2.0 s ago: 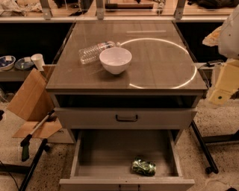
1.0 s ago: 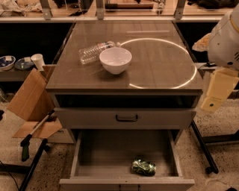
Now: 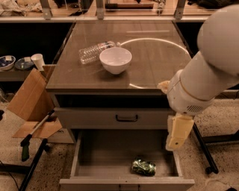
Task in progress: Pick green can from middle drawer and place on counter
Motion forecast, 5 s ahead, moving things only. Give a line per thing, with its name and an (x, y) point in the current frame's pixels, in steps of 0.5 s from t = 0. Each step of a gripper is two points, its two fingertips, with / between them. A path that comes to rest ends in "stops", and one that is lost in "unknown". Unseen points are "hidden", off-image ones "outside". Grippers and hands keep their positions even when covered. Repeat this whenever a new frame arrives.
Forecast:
robot gripper with yellow fingers: (171, 149)/(158, 87) (165, 153)/(154, 96) (159, 158)/(150, 105) (153, 165)/(145, 115) (151, 173)/(139, 122) (149, 176)/(135, 126) (146, 174)/(131, 128) (145, 173)/(131, 130) (144, 173)/(130, 132) (145, 174)/(133, 137) (149, 176)/(137, 141)

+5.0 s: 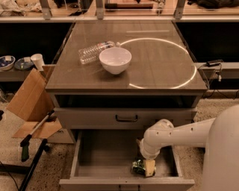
green soda can: (144, 167) (144, 169) (144, 171) (145, 171) (145, 171) (144, 170) (142, 168) (141, 164) (142, 163) (145, 165) (148, 164)
robot gripper with yellow fingers: (149, 176)/(137, 141) (149, 177)/(137, 142) (150, 179)/(138, 144) (150, 180)/(139, 144) (150, 180)/(142, 144) (149, 178)/(144, 144) (147, 175)/(142, 148) (146, 172)/(143, 152) (148, 172)/(145, 155) (150, 175)/(148, 156) (154, 176)/(151, 154)

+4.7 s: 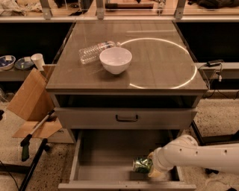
green soda can: (146, 165) (149, 164) (154, 162) (160, 162) (167, 167) (196, 176) (211, 176) (217, 174) stops
robot gripper with yellow fingers: (151, 176)/(149, 156) (155, 176)/(153, 154) (161, 175)/(158, 151) (167, 176)/(164, 150) (176, 183)/(171, 153) (205, 189)/(200, 160) (221, 190)/(217, 158) (228, 190)/(224, 154) stops

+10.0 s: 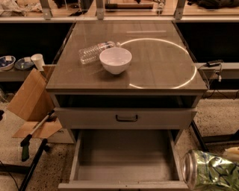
green soda can: (217, 174) (217, 171) (218, 168) (218, 166) (218, 166) (218, 166) (218, 166) (218, 166) (208, 145) (191, 109) (174, 74)
robot gripper with yellow fingers: (228, 190)/(224, 154) (228, 190)/(224, 148) (229, 190)/(223, 143) (230, 190)/(223, 139) (230, 190)/(223, 139) (230, 190)/(223, 139) (230, 190)/(223, 139) (230, 190)/(223, 139) (216, 169)/(208, 119) (194, 133)/(187, 87) (177, 97)/(175, 57)

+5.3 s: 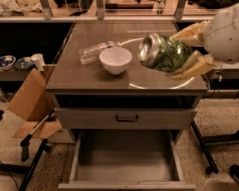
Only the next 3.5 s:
green soda can: (165, 53) (167, 38) (172, 38) (172, 45) (167, 56) (167, 56) (170, 57) (172, 58)
robot gripper with yellow fingers: (169, 76)/(170, 38) (172, 60)/(176, 26) (176, 58)/(180, 28) (176, 63)/(181, 36) (171, 72)/(177, 46) (172, 71)/(178, 47) (175, 72)/(180, 50) (176, 72)/(182, 50)

